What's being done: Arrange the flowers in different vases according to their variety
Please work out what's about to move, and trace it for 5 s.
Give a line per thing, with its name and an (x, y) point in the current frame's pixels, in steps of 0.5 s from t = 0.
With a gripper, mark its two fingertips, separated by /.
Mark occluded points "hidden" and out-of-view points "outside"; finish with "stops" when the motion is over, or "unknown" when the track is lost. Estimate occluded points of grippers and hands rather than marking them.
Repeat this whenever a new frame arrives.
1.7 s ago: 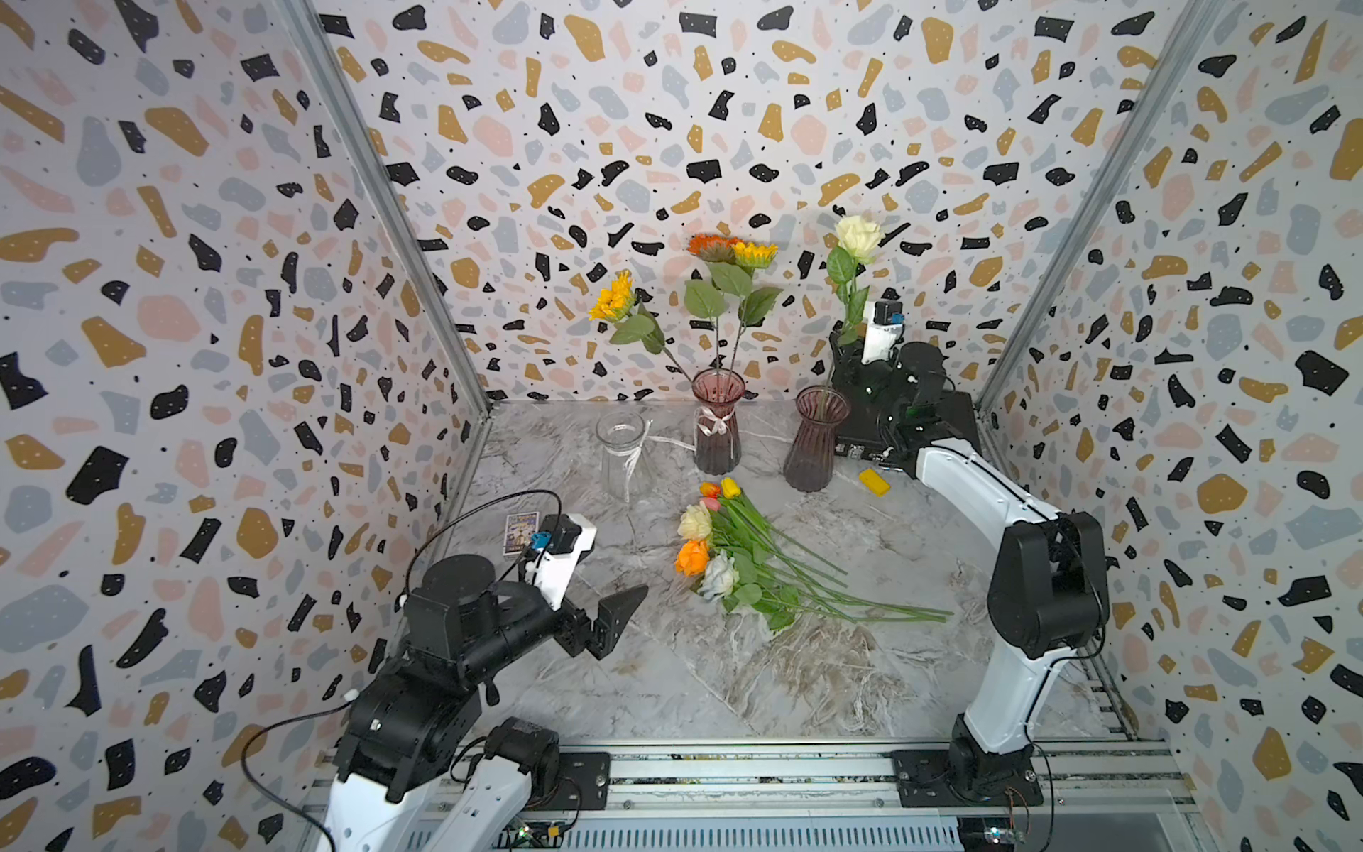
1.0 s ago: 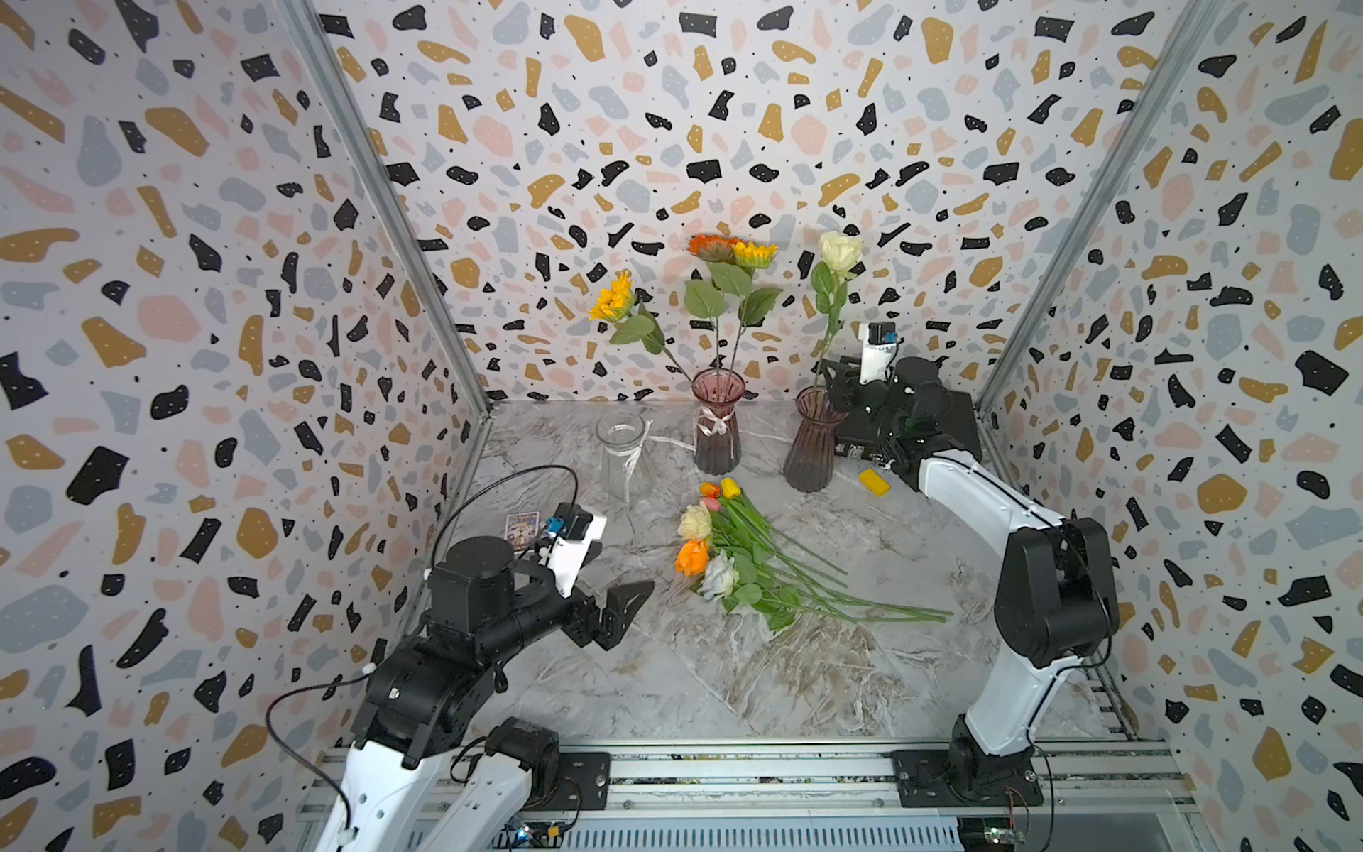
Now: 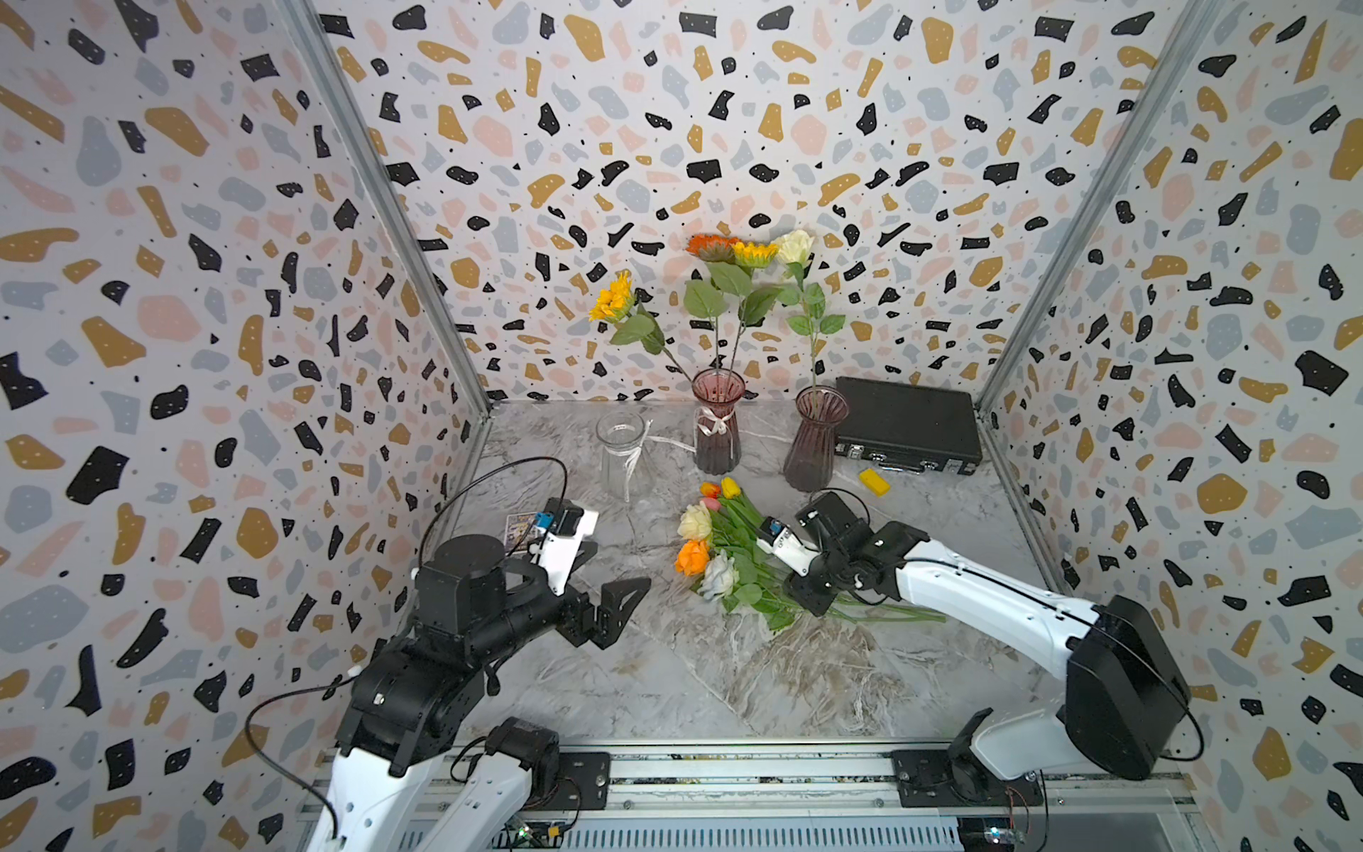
pale blue-white rose: (775, 596) (775, 596) (775, 596) (775, 601) (772, 548) (812, 422) (876, 255) (848, 266) (839, 307) (829, 341) (824, 349)
robot's right gripper: (785, 595)/(795, 581) (777, 616)/(782, 605) (774, 611)/(780, 597) (776, 603)/(777, 602) (773, 549)/(774, 547) (810, 442)/(812, 440) (873, 234)/(875, 233) (835, 265)/(837, 265) (828, 320)/(830, 320) (820, 342)/(837, 338) (824, 377)/(846, 372)

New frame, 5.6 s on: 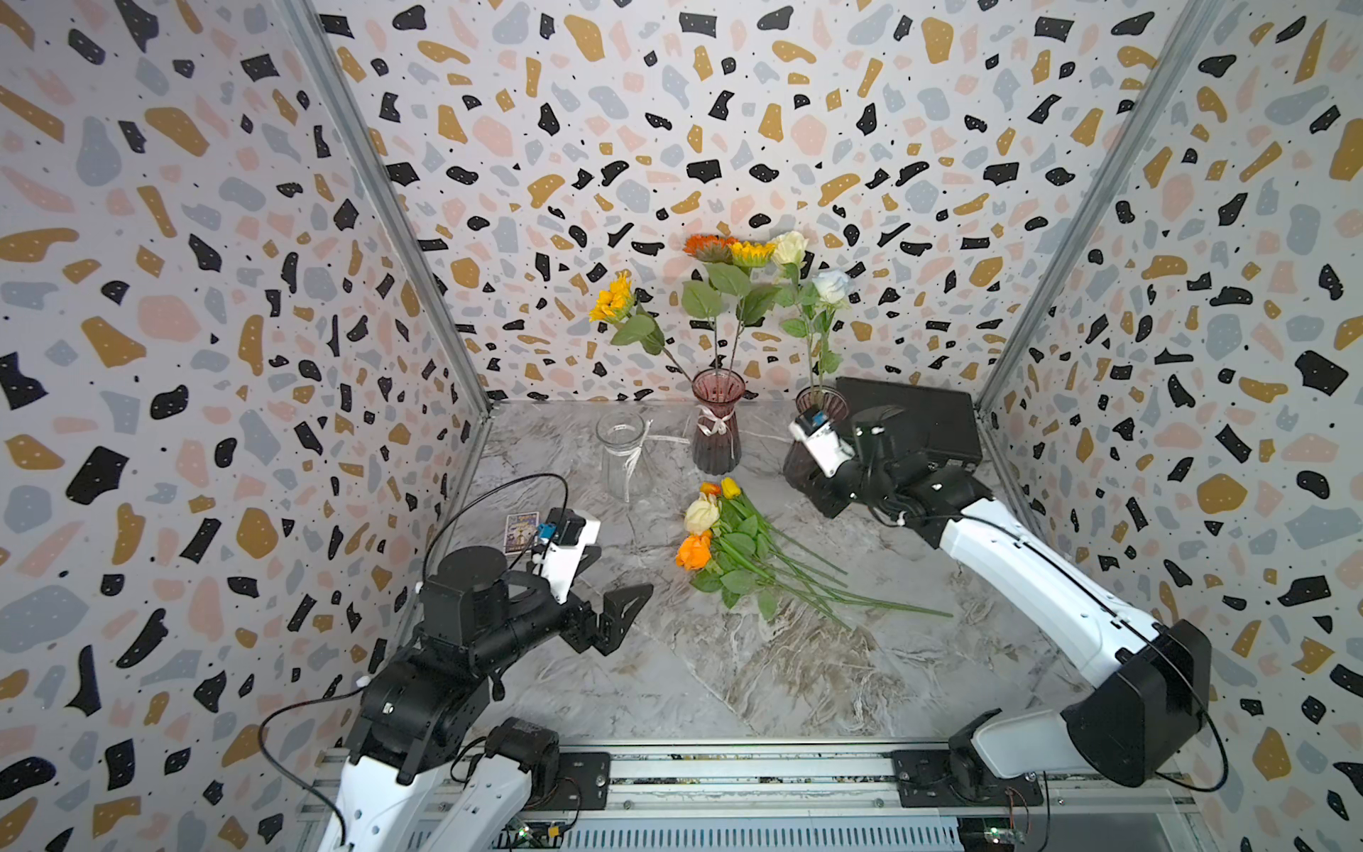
yellow-orange tulip: (758, 552) (758, 552) (758, 552) (758, 552) (758, 552) (758, 552) (758, 551) (758, 548) (755, 540) (750, 531) (740, 514)
robot's left gripper: (604, 553)/(651, 589) (604, 555)/(650, 592) (603, 555)/(650, 592) (601, 555)/(649, 590) (601, 555)/(648, 591) (600, 558)/(648, 594) (600, 558)/(647, 594) (600, 558)/(647, 594) (600, 558)/(647, 594) (598, 558)/(646, 595) (572, 557)/(627, 593)
robot's right gripper: (794, 480)/(811, 466) (776, 564)/(783, 556) (765, 583)/(770, 575) (754, 573)/(760, 564) (750, 581)/(757, 571) (746, 574)/(752, 565) (750, 571)/(756, 561) (752, 572)/(760, 560) (757, 562)/(757, 561) (760, 547)/(760, 547) (764, 521)/(765, 520)

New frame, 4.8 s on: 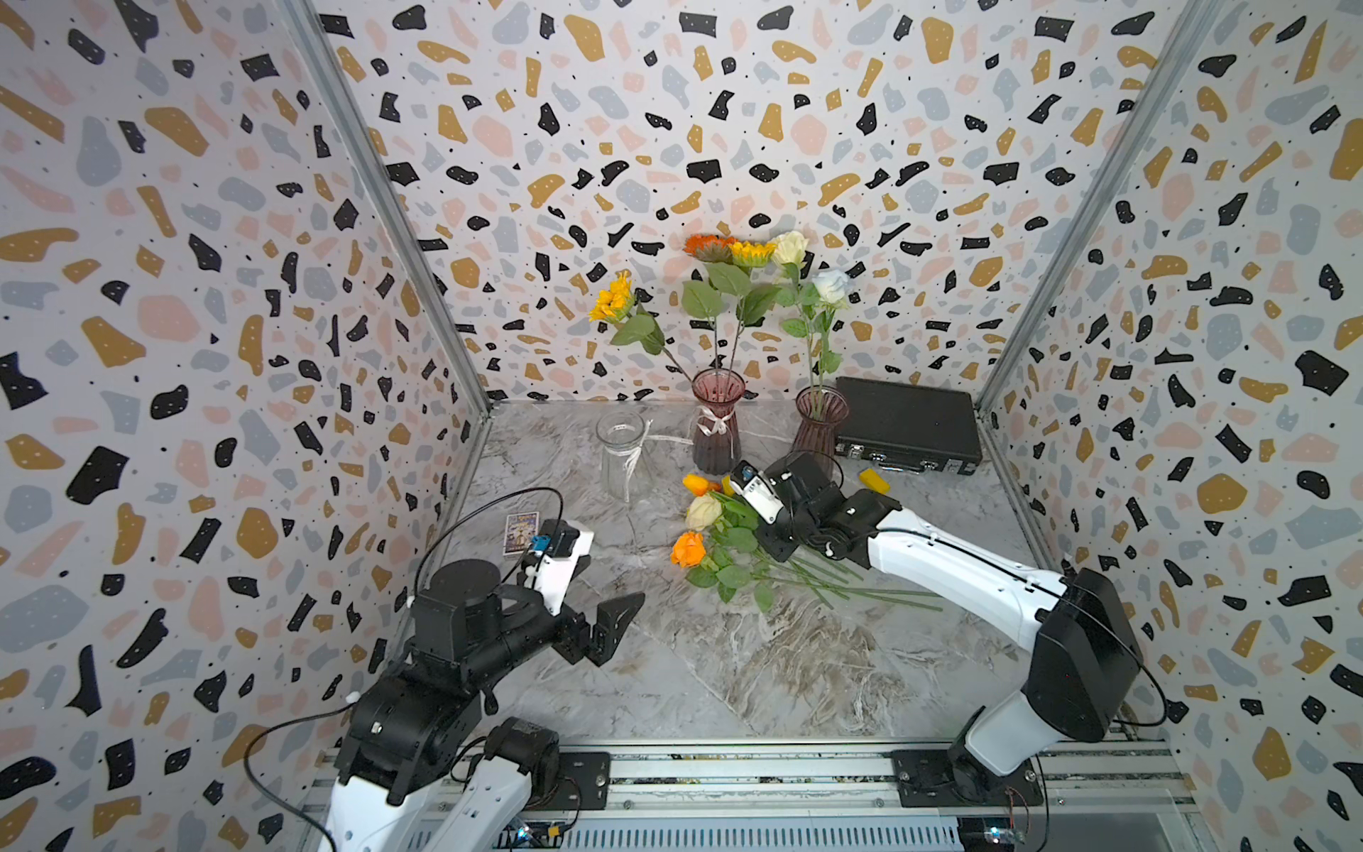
yellow-orange tulip: (747, 526) (728, 496) (611, 383) (596, 345) (602, 353) (606, 366) (610, 386) (612, 403) (599, 409) stops
robot's left gripper: (594, 561)/(643, 598) (525, 554)/(592, 580) (508, 554)/(579, 576) (509, 554)/(579, 576) (514, 552)/(583, 575) (517, 551)/(585, 574) (518, 551)/(586, 574) (522, 550)/(589, 574) (522, 550)/(590, 574) (545, 554)/(607, 585) (601, 563)/(650, 586)
robot's right gripper: (762, 521)/(762, 521) (735, 499)/(736, 499) (620, 394)/(620, 394) (607, 357)/(607, 357) (613, 341)/(613, 341) (611, 366)/(611, 366) (614, 388)/(615, 388) (620, 412)/(620, 411) (613, 418)/(621, 411) (665, 436)/(677, 423) (773, 572)/(785, 559)

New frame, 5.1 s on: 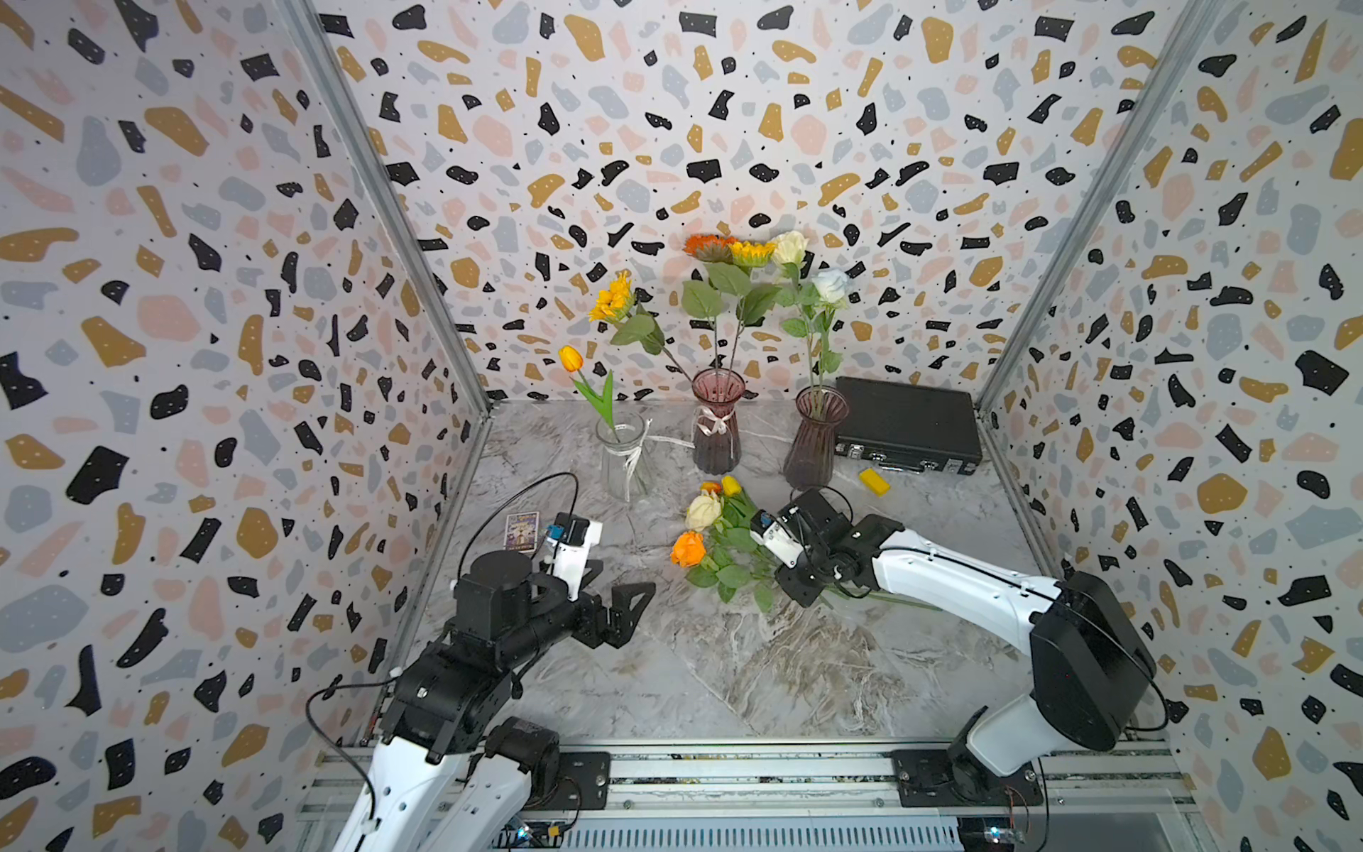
orange rose: (758, 577) (758, 577) (758, 577) (758, 577) (759, 576) (763, 576) (772, 526) (785, 386) (833, 212) (831, 248) (817, 314)
robot's left gripper: (606, 567)/(653, 589) (632, 594)/(677, 612) (629, 593)/(675, 611) (629, 593)/(675, 611) (629, 593)/(675, 611) (629, 593)/(675, 611) (628, 591)/(673, 611) (621, 587)/(667, 609) stops
robot's right gripper: (781, 585)/(791, 572) (778, 594)/(785, 581) (772, 580)/(778, 565) (777, 591)/(782, 576) (777, 585)/(782, 571) (776, 586)/(776, 585) (773, 574)/(773, 572) (785, 428)/(786, 427) (837, 233)/(839, 232) (828, 282)/(829, 282) (817, 354)/(818, 353)

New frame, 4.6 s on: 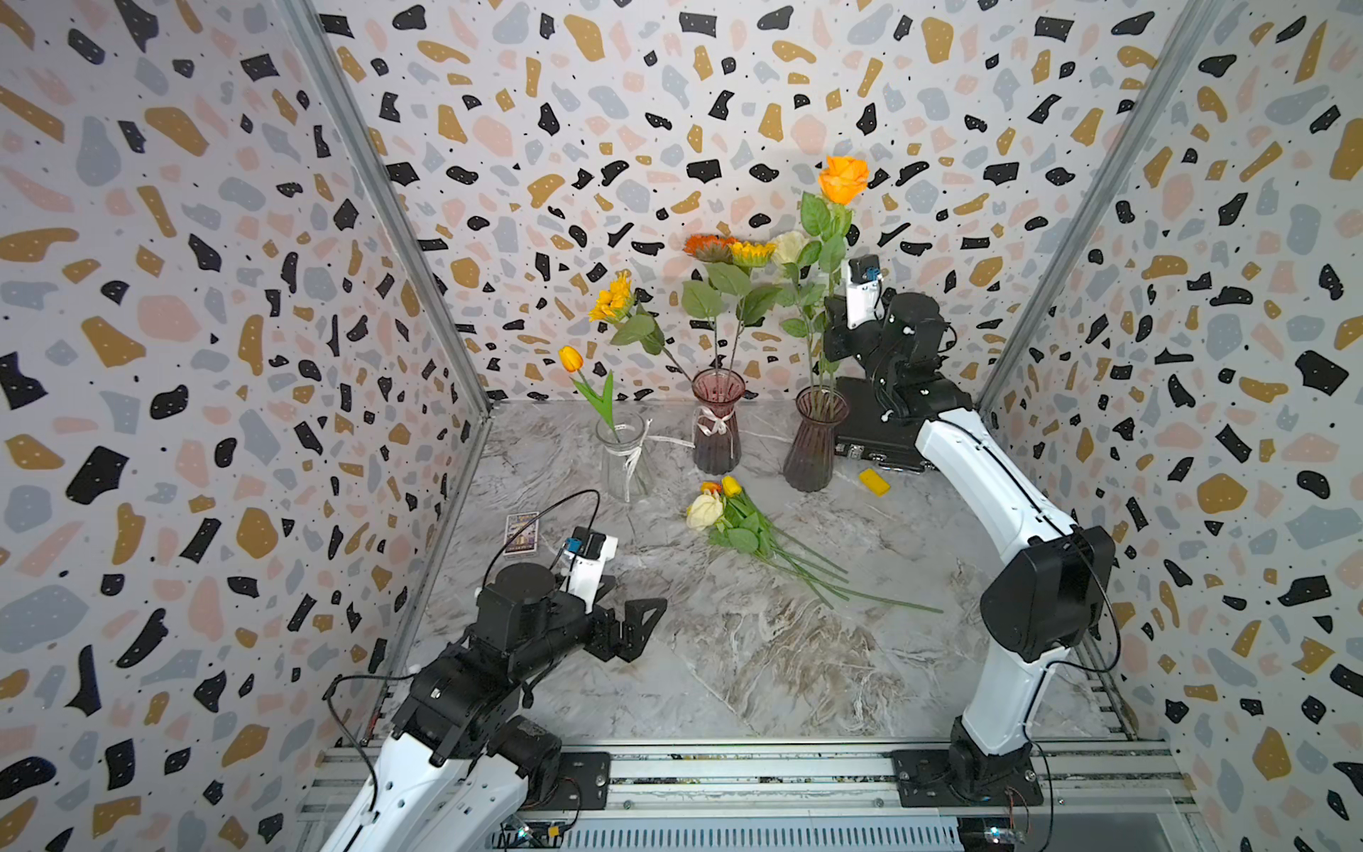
orange rose: (828, 266) (814, 326) stops
robot's left gripper: (618, 583)/(665, 605) (618, 582)/(665, 604) (619, 583)/(666, 604) (625, 584)/(672, 602) (648, 590)/(691, 600) stops
robot's right gripper: (826, 298)/(828, 297) (818, 357)/(819, 357) (814, 362)/(842, 353) (789, 413)/(811, 396) (788, 576)/(800, 554) (777, 591)/(786, 570) (772, 584)/(777, 571) (769, 577)/(774, 564) (774, 570)/(780, 556) stops

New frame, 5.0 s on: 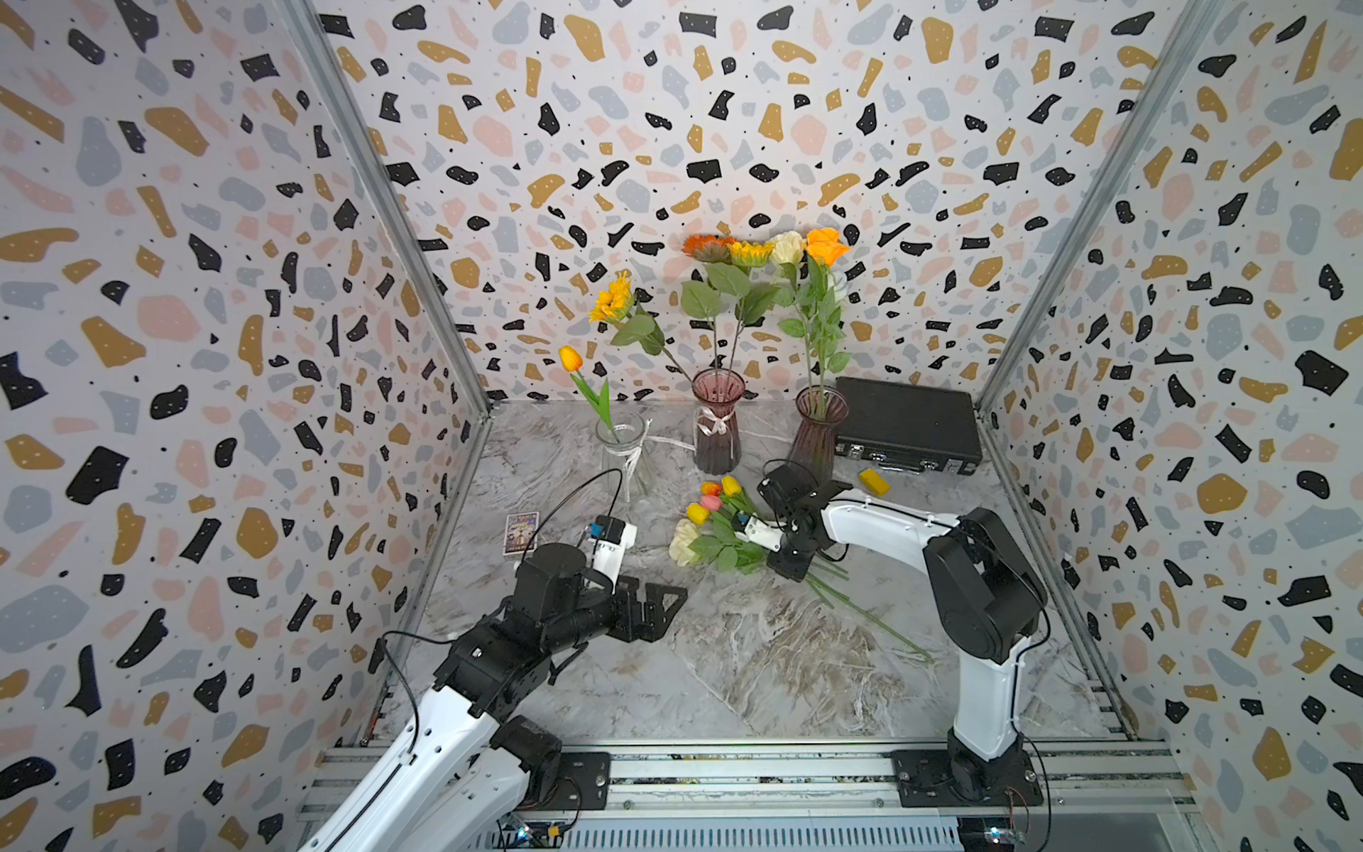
cream rose: (765, 573) (765, 573) (760, 569) (778, 397) (804, 247) (811, 227) (814, 234) (825, 211) (811, 267) (794, 333) (785, 337)
robot's right gripper: (780, 571)/(784, 561) (775, 566)/(776, 563) (772, 560)/(772, 559) (800, 427)/(802, 426) (838, 255)/(839, 254) (832, 257)/(833, 256) (831, 266)/(832, 265) (849, 229)/(851, 229) (822, 310)/(824, 310) (810, 358)/(825, 353) (820, 360)/(846, 351)

